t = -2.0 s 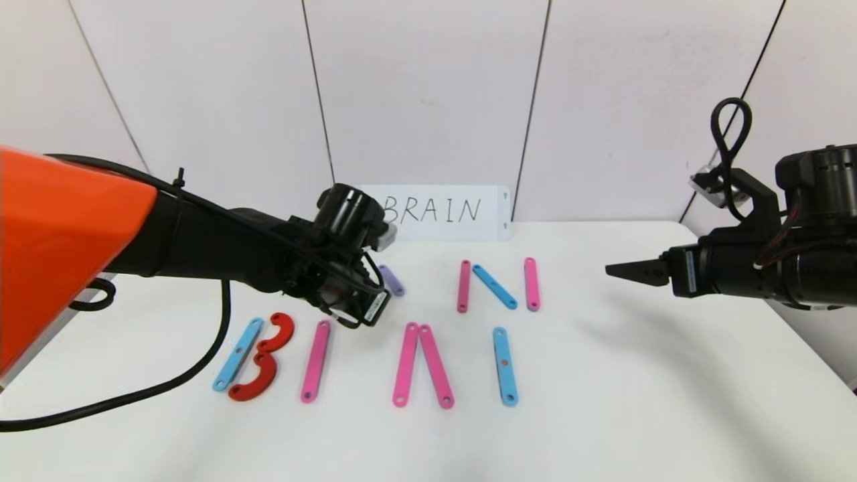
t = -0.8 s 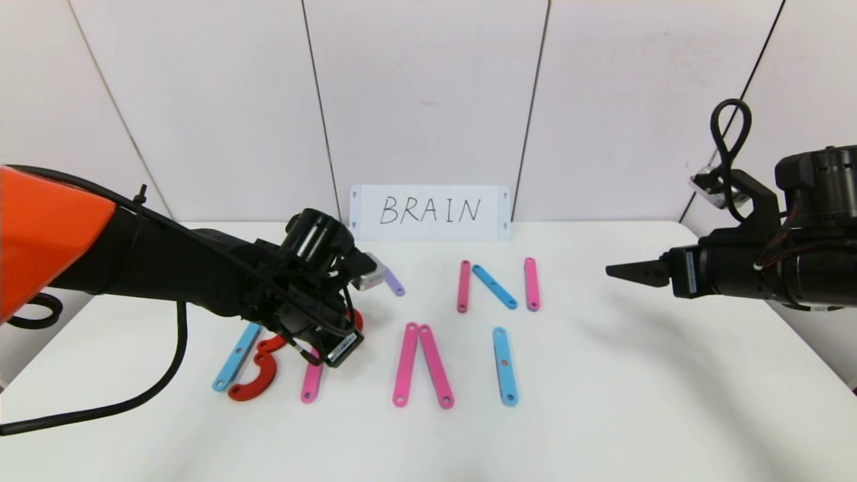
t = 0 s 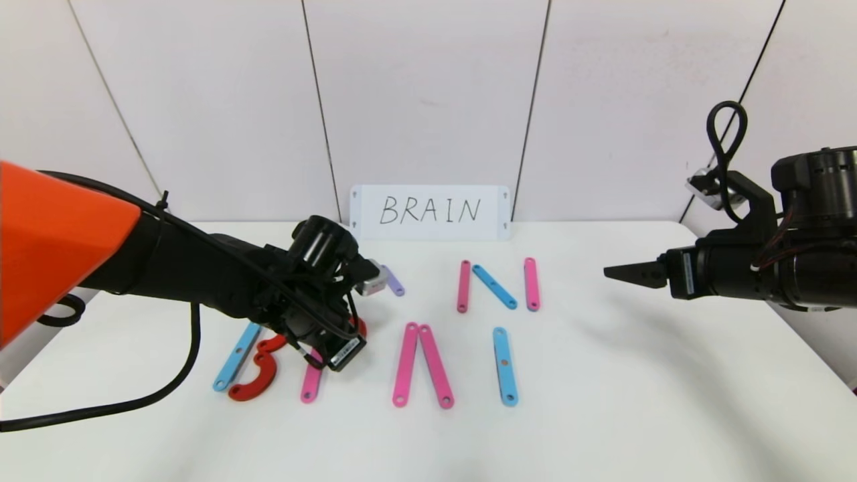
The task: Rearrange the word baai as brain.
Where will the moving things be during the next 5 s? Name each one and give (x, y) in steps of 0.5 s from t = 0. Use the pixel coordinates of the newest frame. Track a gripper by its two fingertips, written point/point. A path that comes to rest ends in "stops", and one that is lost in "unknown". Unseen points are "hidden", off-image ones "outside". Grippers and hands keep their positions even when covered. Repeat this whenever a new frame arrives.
robot's left gripper: (345, 334)/(354, 344) (337, 316)/(369, 353) (337, 308)/(373, 350) (330, 305)/(367, 347) (326, 304)/(363, 344) (326, 298)/(365, 335) (324, 289)/(368, 317) (319, 290)/(363, 318) (316, 289)/(360, 317) (325, 277)/(375, 295) (352, 274)/(404, 279)

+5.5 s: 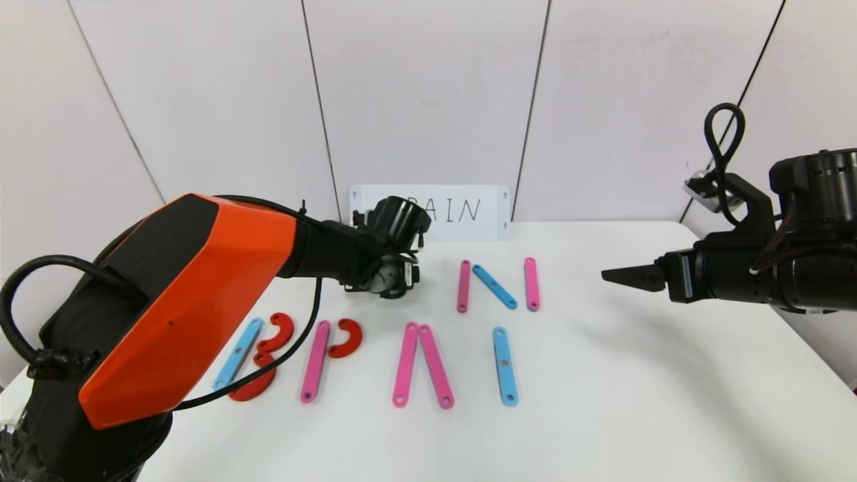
robot's left gripper: (355, 276)/(405, 275) (364, 279)/(398, 277) (377, 280)/(384, 279) (371, 278)/(378, 276) (352, 290)/(360, 287) (340, 326)/(349, 323) (338, 351)/(348, 347) (341, 368)/(350, 364) (339, 376)/(348, 372) (338, 380)/(347, 376) (328, 385)/(355, 373)

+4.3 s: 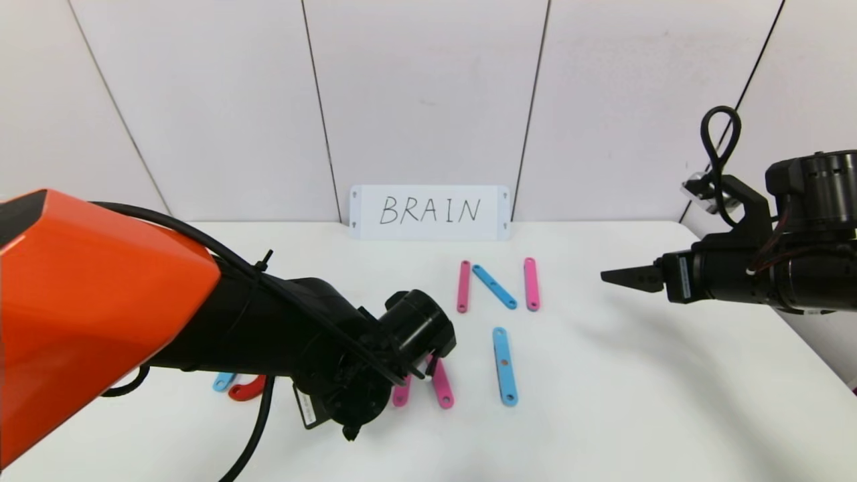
robot's left gripper: (338, 379)/(348, 374) (335, 381)/(348, 375) (315, 392)/(368, 368) (312, 393)/(377, 363) (312, 393)/(378, 363) (316, 398)/(381, 366) (322, 397)/(387, 365) (326, 386)/(389, 353) (307, 370)/(375, 345) (297, 355)/(364, 345) (267, 331)/(320, 324)
robot's right gripper: (611, 273)/(661, 265) (611, 273)/(661, 265) (611, 274)/(661, 266) (611, 274)/(661, 266) (611, 274)/(661, 266) (612, 273)/(661, 266) (612, 273)/(661, 266) (612, 275)/(661, 267) (611, 276)/(660, 268) (608, 279)/(657, 271) (599, 287)/(647, 276)

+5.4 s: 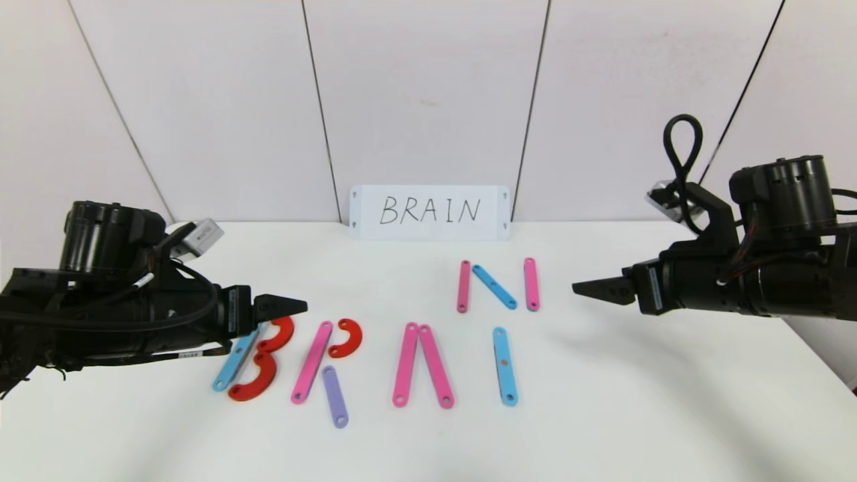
long dark pink stick: (463, 287) (463, 287) (463, 287) (463, 287) (463, 287) (463, 287) (459, 287) (465, 279) (506, 260) (565, 300) (577, 348)
robot's left gripper: (249, 318)/(299, 306) (232, 300)/(277, 285) (226, 295)/(271, 279) (225, 295)/(271, 280) (226, 297)/(272, 282) (227, 299)/(273, 284) (227, 300)/(273, 285) (228, 302)/(274, 287) stops
robot's right gripper: (581, 285)/(628, 272) (527, 266)/(582, 256) (475, 276)/(533, 264) (448, 288)/(504, 279) (436, 289)/(489, 282) (446, 290)/(484, 286) (461, 290)/(469, 289) (468, 281)/(475, 281) (506, 259)/(514, 258) (570, 305)/(579, 305) (579, 348)/(589, 349)

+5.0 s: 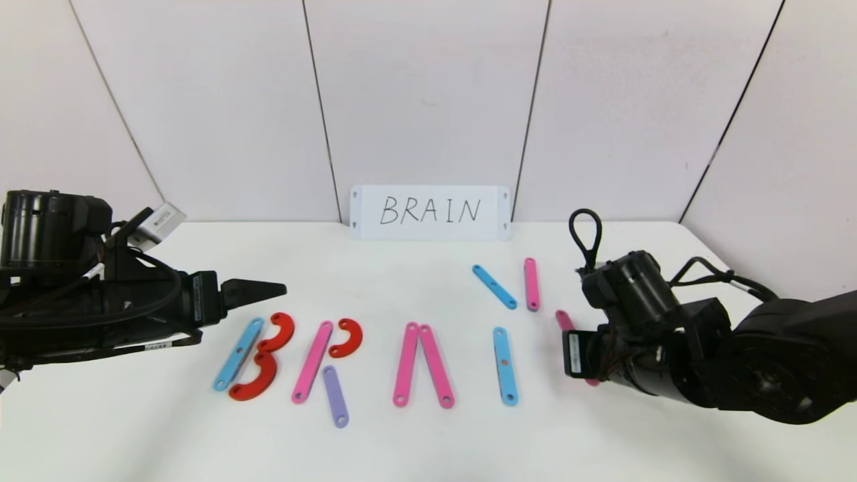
long blue stick: (494, 287) (494, 287) (494, 287) (494, 287) (494, 287) (494, 287) (494, 287) (493, 287) (492, 288) (497, 284) (531, 290)
robot's right gripper: (579, 348)/(589, 349) (570, 353)/(579, 353) (566, 356)/(580, 356) (544, 352)/(600, 354) (526, 318)/(588, 318) (490, 287)/(544, 275) (474, 293)/(519, 277) (478, 292)/(512, 281) (493, 291)/(500, 289) (497, 286)/(503, 284) (527, 277)/(535, 275)

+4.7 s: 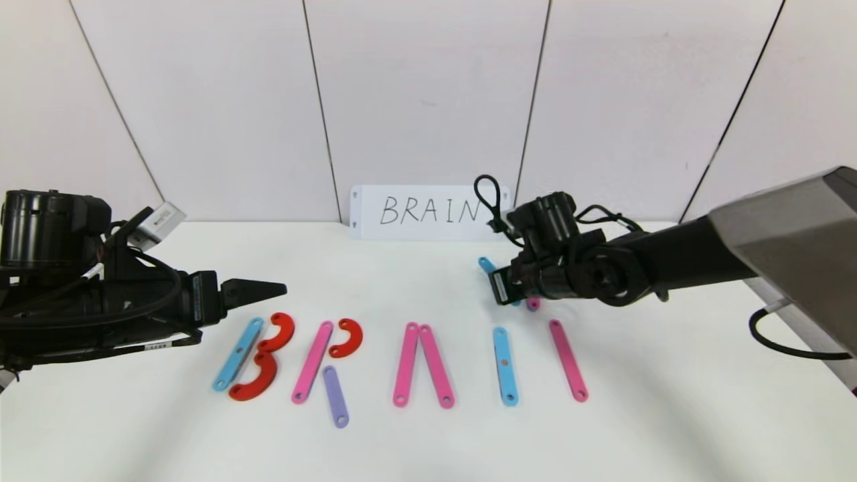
long blue stick: (501, 281) (546, 295) (584, 325) (600, 345) (599, 355) stops
robot's right gripper: (502, 280)/(508, 278) (548, 292)/(555, 290) (591, 326)/(599, 323) (603, 346)/(611, 344) (600, 354)/(607, 351) (597, 351)/(604, 349) (593, 353)/(606, 348) (581, 353)/(626, 337) (557, 315)/(608, 300) (525, 283)/(577, 277) (513, 281)/(561, 277)

